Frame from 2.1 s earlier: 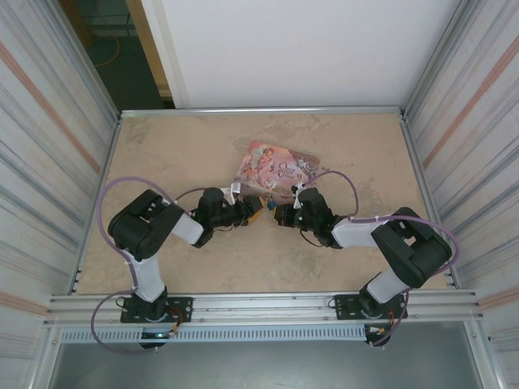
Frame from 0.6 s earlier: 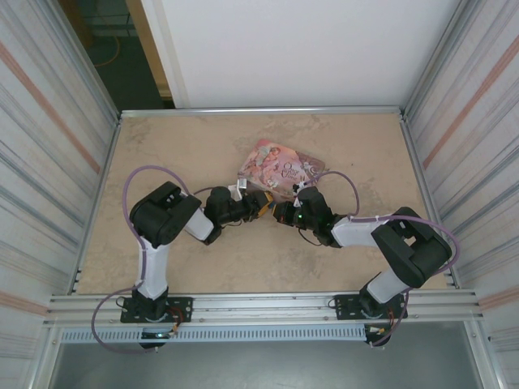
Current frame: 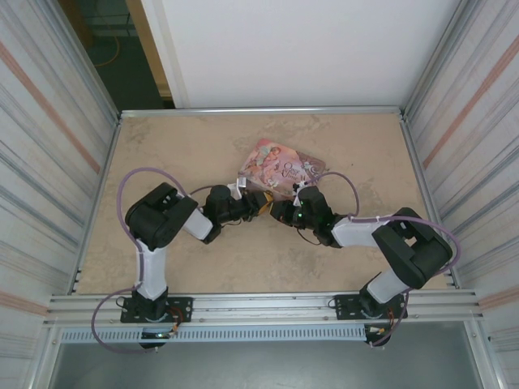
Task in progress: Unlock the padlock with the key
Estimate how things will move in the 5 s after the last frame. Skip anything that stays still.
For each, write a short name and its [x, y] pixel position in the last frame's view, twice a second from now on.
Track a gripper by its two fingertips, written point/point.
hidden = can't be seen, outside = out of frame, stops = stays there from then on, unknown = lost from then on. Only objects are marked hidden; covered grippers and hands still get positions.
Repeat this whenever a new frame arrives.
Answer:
pink storybook tin box: [281, 169] [281, 171] [282, 176] [279, 179] stops
small blue padlock: [272, 204] [270, 205] [268, 206] [266, 209] [264, 211] [264, 211] hidden hidden hidden hidden hidden
robot's left gripper: [271, 201]/[272, 200] [269, 201]/[270, 199] [268, 204]/[269, 203] [265, 206]/[266, 204] stops
robot's right gripper: [270, 208]/[273, 209] [276, 200]/[283, 202] [285, 197]/[305, 198] [282, 209]/[305, 195] [271, 234]/[287, 205] [269, 233]/[277, 206] [270, 230]/[274, 212] [270, 223]/[273, 212] [268, 220]/[270, 213] stops

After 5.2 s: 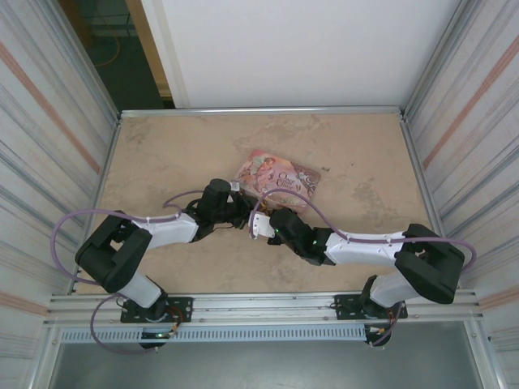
pink storybook tin box: [277, 181] [277, 180] [277, 179] [277, 180] [279, 182] [280, 184] [282, 183] [284, 182] [286, 182] [289, 182] [293, 182]
small blue padlock: hidden hidden [260, 212] [263, 213] [269, 213] [274, 214] [280, 213] [285, 211] [289, 213] [293, 214] [297, 216]
small silver key: hidden hidden hidden hidden hidden [277, 222] [282, 221] [289, 219] [292, 220] [296, 221] [298, 223]
robot's left gripper: [264, 210]/[265, 208] [264, 208]/[265, 207] [265, 208]/[265, 207] [269, 209]/[270, 208] [273, 216]/[274, 214] [273, 218]/[274, 216] [272, 225]/[277, 218] [250, 209]/[259, 203] [226, 195]/[239, 193] stops
robot's right gripper: [267, 215]/[267, 213] [267, 213]/[267, 213] [268, 213]/[268, 213] [272, 215]/[272, 215] [276, 222]/[276, 222] [277, 224]/[277, 224] [280, 222]/[280, 222] [288, 219]/[288, 219] [299, 219]/[299, 219] [297, 223]/[297, 223] [295, 226]/[295, 226]

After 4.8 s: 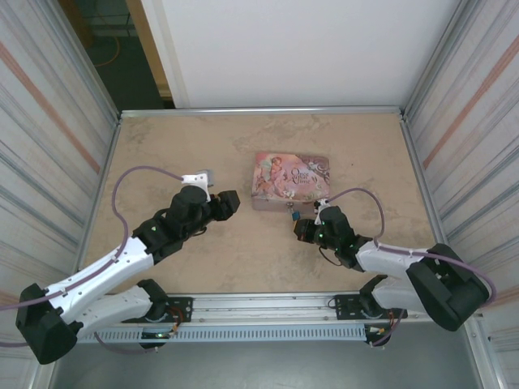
pink storybook tin box: [290, 182] [295, 183] [295, 183] [295, 183] [295, 183] [295, 183] [291, 182] [280, 183] [275, 183] stops
small blue padlock: [295, 215] [296, 215] [293, 214] [293, 214] [293, 214] [293, 214] [292, 213] [287, 214] stops
small silver key: [298, 222] [293, 222] [287, 219] [287, 219] [287, 219] [287, 219] [287, 219] [283, 220] stops
robot's left gripper: [222, 196]/[237, 195] [221, 197]/[236, 194] [215, 195]/[231, 192] [210, 193]/[227, 188] [224, 193]/[240, 187] [246, 187]/[259, 182] [256, 191]/[265, 186] [246, 197]/[255, 193] [231, 192]/[243, 186] [220, 185]/[232, 181] [236, 176]/[244, 174]
robot's right gripper: [295, 224]/[295, 224] [294, 227]/[296, 228] [294, 230]/[302, 232] [296, 221]/[314, 225] [304, 210]/[325, 217] [319, 194]/[339, 203] [312, 188]/[332, 196] [299, 184]/[319, 188] [306, 178]/[327, 183] [321, 183]/[343, 188] [318, 193]/[337, 197]

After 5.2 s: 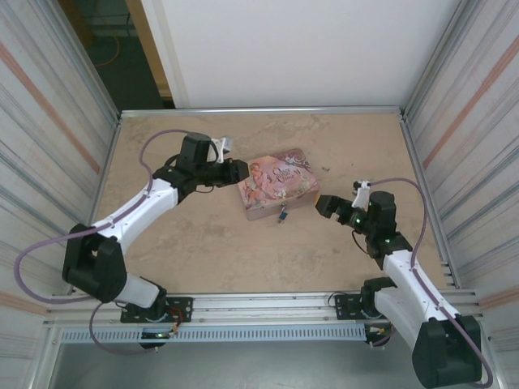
robot's left gripper: [246, 174]/[251, 173] [257, 179]/[260, 178] [260, 187]/[263, 186] [260, 190]/[263, 189] stops
robot's right gripper: [316, 198]/[334, 203] [298, 207]/[315, 209] [284, 213]/[301, 214] [282, 210]/[299, 210] [281, 208]/[297, 207] [280, 209]/[295, 208] [278, 209]/[291, 207] [275, 210]/[287, 208] stops

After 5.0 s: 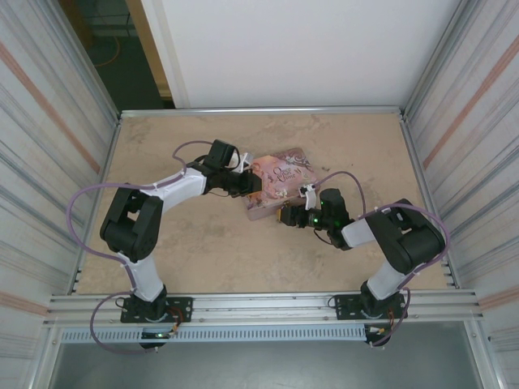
small blue padlock: [282, 214] [283, 215] [284, 216] [286, 217] [289, 216] [289, 214] [290, 213] [291, 212] [292, 210] [297, 203] [308, 196]
small silver key: [279, 221] [279, 223] [280, 224] [282, 224] [284, 223] [285, 221] [285, 219] [286, 217] [287, 215] [292, 209] [304, 201]
robot's right gripper: [277, 211]/[284, 209] [280, 213]/[284, 212] [283, 213]/[284, 213] [287, 212]/[287, 212] [290, 210]/[290, 210] [291, 208]/[291, 208] [292, 207]/[292, 207] [293, 206]/[293, 206] [294, 203]/[294, 203] [298, 199]/[298, 199] [317, 191]/[317, 191]

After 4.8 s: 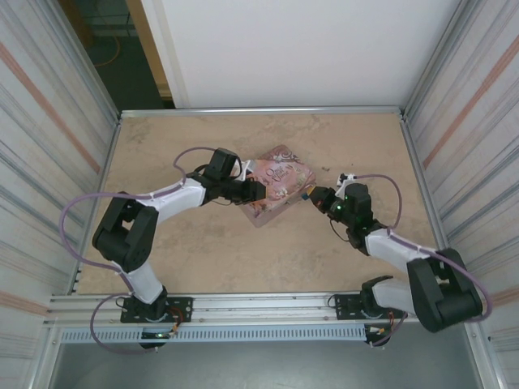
small blue padlock: [305, 195] [315, 199] [310, 216] [301, 232] [293, 244] [289, 252] [287, 256] stops
small silver key: [301, 200] [311, 203] [306, 222] [298, 239] [291, 252] [288, 260] [286, 264] stops
robot's left gripper: [264, 198]/[268, 197] [250, 179]/[260, 178] [223, 176]/[238, 179] [197, 181]/[219, 189] [184, 191]/[209, 197] [183, 191]/[208, 197] [183, 191]/[209, 197] [184, 192]/[210, 197] [185, 192]/[211, 197] [179, 191]/[206, 193] [165, 185]/[194, 184]
robot's right gripper: [310, 190]/[310, 190] [319, 193]/[319, 193] [315, 207]/[315, 207] [300, 226]/[300, 226] [292, 238]/[292, 238] [286, 247]/[287, 247] [284, 250]/[284, 250] [282, 251]/[283, 251] [279, 248]/[287, 249] [285, 230]/[302, 233] [303, 205]/[327, 211]

